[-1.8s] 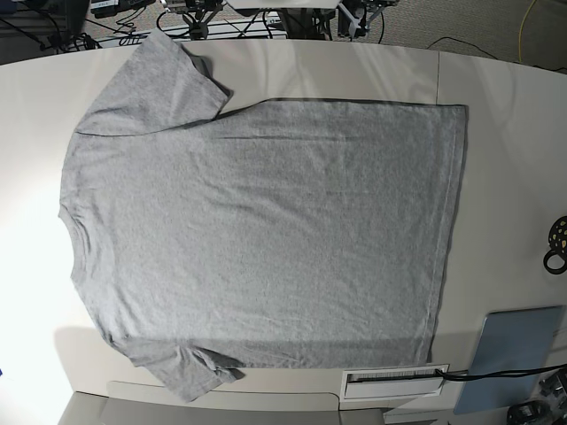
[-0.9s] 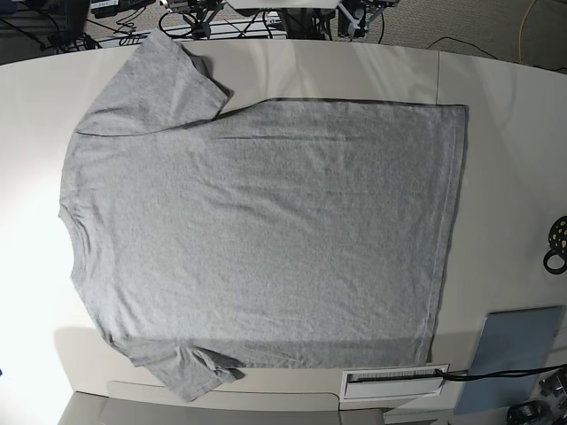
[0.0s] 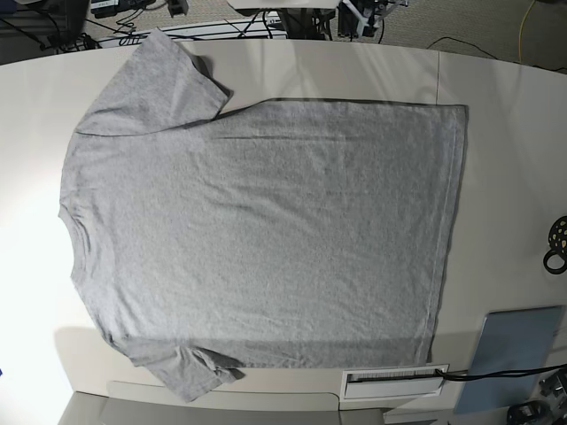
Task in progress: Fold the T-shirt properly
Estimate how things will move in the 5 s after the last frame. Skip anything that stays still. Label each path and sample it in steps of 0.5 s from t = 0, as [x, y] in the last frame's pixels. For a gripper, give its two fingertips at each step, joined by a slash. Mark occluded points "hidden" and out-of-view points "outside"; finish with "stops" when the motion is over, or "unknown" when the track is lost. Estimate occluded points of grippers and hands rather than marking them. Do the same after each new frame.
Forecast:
robot's left gripper: [355, 7]/[345, 6] outside [434, 51]/[422, 44] [424, 99]/[415, 86] [454, 114]/[446, 96] [458, 137]/[450, 120] [449, 120]/[449, 118] stops
robot's right gripper: outside outside [149, 3]/[139, 9] [138, 41]/[128, 49] [130, 40]/[109, 56] [119, 61]/[99, 77] [122, 56]/[106, 76] [105, 70]/[95, 90] [116, 85]/[109, 105] [126, 94]/[121, 112] [134, 97]/[134, 98]

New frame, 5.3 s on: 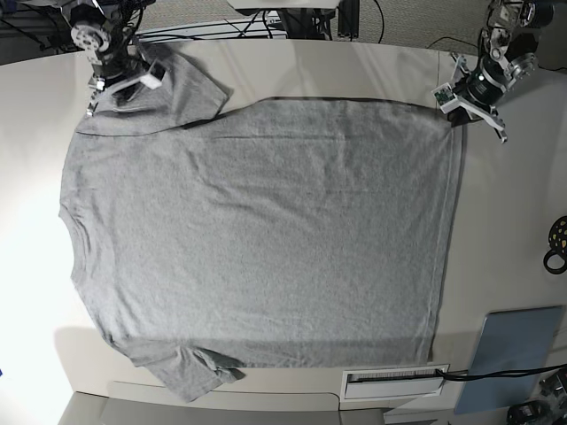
grey T-shirt: [252, 226] [260, 202] [266, 182] [265, 208] [266, 220] [266, 224] [266, 226] stops
robot's left gripper: [446, 112]/[445, 110] [452, 64]/[451, 62] [466, 65]/[465, 63] [478, 118]/[476, 116] [478, 145]/[476, 144] [480, 165]/[478, 163] [481, 165]/[479, 163] [475, 177]/[473, 176] [479, 183]/[477, 182] [479, 183]/[477, 181] [489, 188]/[468, 176]
robot's right gripper: [118, 91]/[118, 92] [107, 58]/[107, 59] [99, 40]/[98, 41] [90, 111]/[89, 112] [107, 159]/[106, 160] [111, 185]/[110, 186] [120, 197]/[119, 198] [127, 212]/[126, 213] [127, 219]/[126, 220] [119, 223]/[118, 224] [123, 217]/[108, 228]

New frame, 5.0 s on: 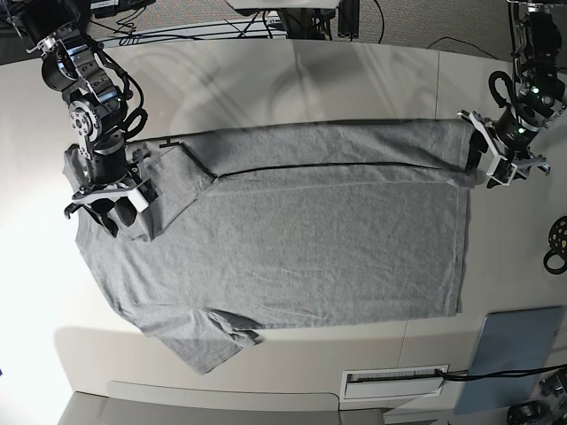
grey T-shirt: [266, 230] [266, 230] [266, 230] [265, 221] [262, 205] [260, 189] [258, 176] [256, 167] [253, 157] stops
robot's left gripper: [489, 188]/[468, 176] [473, 175]/[473, 175] [435, 163]/[435, 163] [434, 132]/[434, 132] [424, 82]/[424, 82] [425, 69]/[425, 69] [429, 69]/[429, 68] [433, 64]/[433, 64] [446, 25]/[446, 25] [471, 119]/[456, 114] [482, 214]/[468, 213]
robot's right gripper: [123, 217]/[108, 228] [89, 198]/[88, 198] [99, 169]/[99, 169] [91, 141]/[90, 141] [86, 83]/[85, 84] [80, 101]/[79, 101] [76, 108]/[75, 108] [67, 69]/[67, 69] [72, 90]/[72, 90] [57, 142]/[50, 144] [63, 183]/[48, 184]

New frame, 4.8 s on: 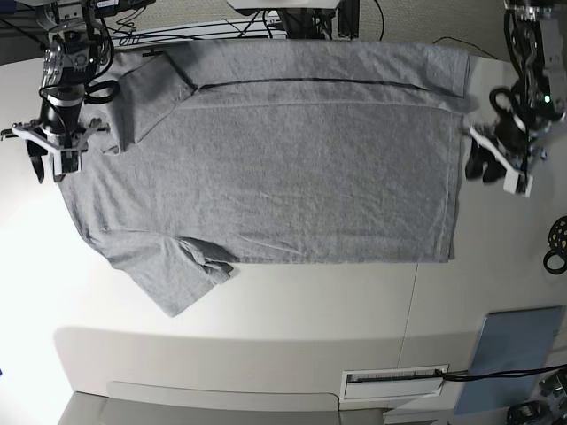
grey T-shirt: [253, 157] [253, 157] [253, 157] [253, 157] [253, 157] [253, 157] [254, 157] [255, 153] [256, 149] [257, 142] [262, 115]
robot's left gripper: [484, 184]/[469, 180] [467, 243]/[454, 245] [446, 254]/[433, 254] [430, 251]/[428, 251] [429, 248]/[427, 248] [428, 245]/[426, 245] [428, 245]/[426, 245] [428, 247]/[426, 247] [434, 248]/[433, 248] [447, 231]/[445, 231] [438, 163]/[436, 163]
robot's right gripper: [59, 169]/[43, 171] [69, 185]/[53, 186] [68, 182]/[53, 183] [78, 196]/[62, 198] [102, 254]/[88, 257] [136, 287]/[119, 291] [131, 259]/[115, 261] [126, 253]/[124, 254] [103, 266]/[102, 266] [89, 233]/[88, 234] [69, 170]/[67, 170]

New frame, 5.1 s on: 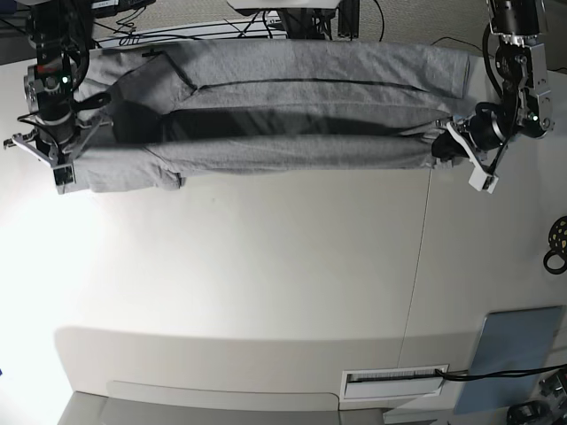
grey T-shirt: [263, 110] [258, 104] [257, 102] [256, 100] [256, 99] [256, 99] [256, 98] [255, 98] [255, 98] [286, 106] [308, 114]
robot's left gripper: [437, 158]/[435, 157] [436, 149]/[434, 148] [441, 144]/[439, 144] [446, 152]/[445, 151] [444, 134]/[442, 133] [458, 146]/[456, 145] [457, 113]/[455, 112] [480, 125]/[452, 116] [456, 110]/[436, 108] [464, 128]/[460, 128] [494, 160]/[489, 159]
robot's right gripper: [65, 156]/[63, 156] [66, 119]/[65, 119] [66, 113]/[64, 113] [66, 111]/[65, 112] [66, 111]/[65, 111] [66, 110]/[65, 111] [66, 110]/[65, 110] [69, 110]/[61, 111] [69, 114]/[62, 116] [70, 121]/[62, 123] [67, 127]/[59, 129]

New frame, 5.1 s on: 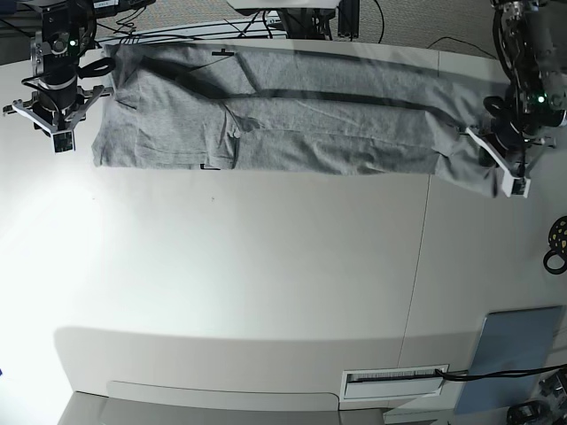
grey T-shirt: [308, 114] [267, 110] [244, 109] stops
robot's left gripper: [485, 165]/[480, 165] [359, 127]/[353, 125] [287, 137]/[282, 134] [274, 151]/[268, 148] [269, 136]/[247, 117] [301, 116]/[283, 93] [297, 110]/[295, 109] [251, 90]/[250, 88] [261, 98]/[239, 68] [289, 122]/[263, 92] [353, 162]/[320, 140]
robot's right gripper: [67, 127]/[59, 129] [67, 128]/[59, 129] [67, 127]/[59, 129] [67, 127]/[59, 129] [67, 127]/[59, 129] [67, 127]/[59, 129] [67, 127]/[59, 129] [67, 127]/[59, 129] [67, 127]/[59, 129] [75, 117]/[51, 122] [84, 114]/[60, 117]

